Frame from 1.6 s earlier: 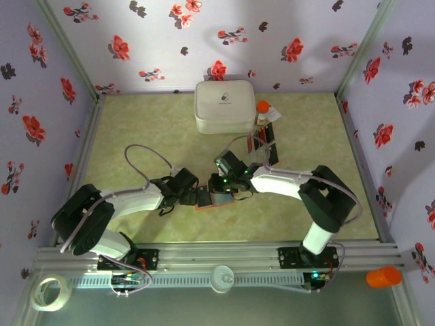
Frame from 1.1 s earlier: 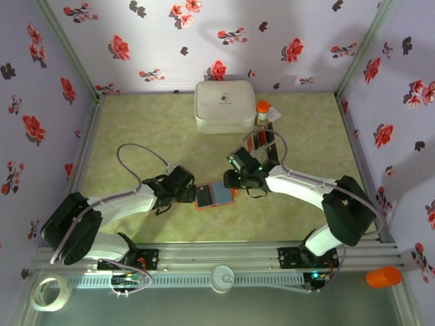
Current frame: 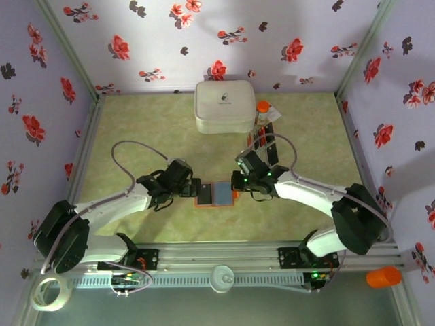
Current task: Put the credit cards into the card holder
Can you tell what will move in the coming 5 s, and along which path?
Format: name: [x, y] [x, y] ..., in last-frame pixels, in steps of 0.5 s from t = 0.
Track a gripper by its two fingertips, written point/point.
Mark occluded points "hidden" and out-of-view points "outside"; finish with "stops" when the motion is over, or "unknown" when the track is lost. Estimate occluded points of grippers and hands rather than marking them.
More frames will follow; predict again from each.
robot's left gripper: [171, 184]/[195, 185] [180, 186]/[204, 187] [179, 178]/[203, 179] [186, 177]/[209, 178] [190, 179]/[212, 179] [188, 179]/[210, 178] [187, 178]/[209, 177] [186, 179]/[207, 178] [186, 178]/[208, 177] [188, 180]/[210, 178] [191, 182]/[213, 180]
robot's right gripper: [234, 182]/[235, 182] [228, 184]/[229, 184] [233, 184]/[243, 185] [238, 191]/[238, 191] [237, 190]/[238, 190] [232, 187]/[233, 187] [233, 187]/[235, 188] [222, 192]/[222, 192] stops

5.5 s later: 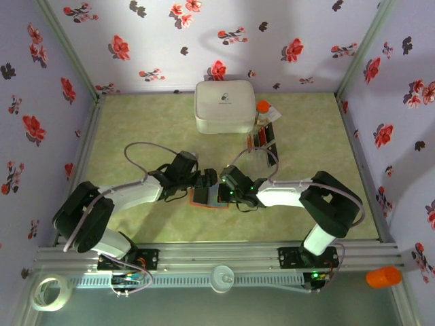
orange card holder: [209, 195] [210, 195] [211, 195] [213, 194] [220, 194] [222, 195] [223, 196] hidden [223, 197] stops
robot's left gripper: [194, 180]/[214, 177] [194, 181]/[215, 176] [195, 181]/[215, 177] [196, 180]/[216, 176] [215, 180]/[234, 178] [217, 183]/[237, 181] [224, 188]/[245, 188] [224, 195]/[247, 194] [225, 195]/[247, 191] [218, 181]/[240, 179] [184, 168]/[207, 166]
robot's right gripper: [221, 194]/[222, 194] [229, 186]/[233, 186] [233, 194]/[239, 194] [237, 193]/[238, 193] [236, 193]/[237, 193] [244, 190]/[253, 192] [255, 192]/[264, 195] [260, 198]/[270, 201] [260, 203]/[270, 206] [257, 200]/[267, 203] [252, 195]/[262, 199]

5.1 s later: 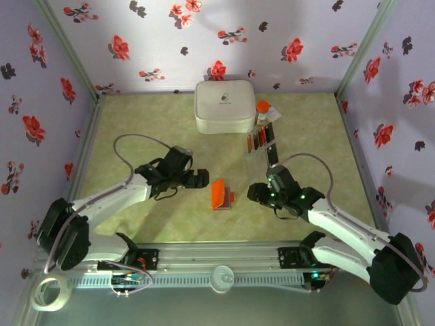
robot's left gripper: [182, 178]/[205, 178] [189, 192]/[212, 196] [189, 192]/[212, 196] [192, 190]/[214, 194] [190, 193]/[213, 198] [189, 191]/[212, 197] [189, 187]/[212, 191] [191, 190]/[213, 195] [193, 189]/[216, 197] stops
robot's right gripper: [250, 192]/[261, 196] [247, 192]/[257, 196] [246, 192]/[256, 196] [244, 193]/[253, 196] [242, 192]/[251, 195] [241, 192]/[251, 195] [241, 192]/[250, 195] [241, 191]/[250, 194] [239, 189]/[247, 191] [232, 189]/[241, 191] [236, 192]/[239, 192]

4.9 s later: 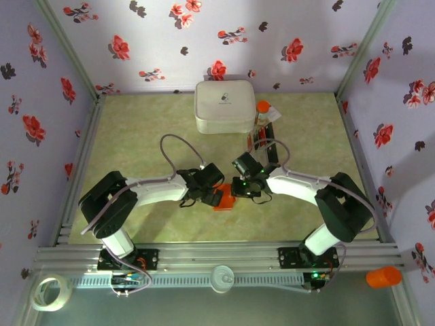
robot's right gripper: [235, 192]/[240, 192] [237, 192]/[238, 192] [238, 193]/[239, 193] [238, 194]/[241, 194] [238, 193]/[238, 193] [230, 193]/[231, 193] [229, 193]/[229, 193] stops

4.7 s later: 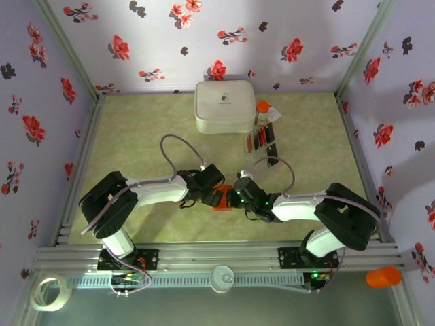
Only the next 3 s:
robot's left gripper: [193, 189]/[215, 198] [193, 189]/[215, 198] [192, 189]/[214, 197] [163, 156]/[189, 155] [103, 152]/[130, 143] [110, 162]/[134, 157] [114, 154]/[138, 150]
robot's right gripper: [229, 197]/[229, 197] [228, 196]/[229, 196] [226, 198]/[239, 200] [258, 164]/[280, 171] [312, 146]/[335, 161] [316, 152]/[338, 163] [300, 149]/[322, 157]

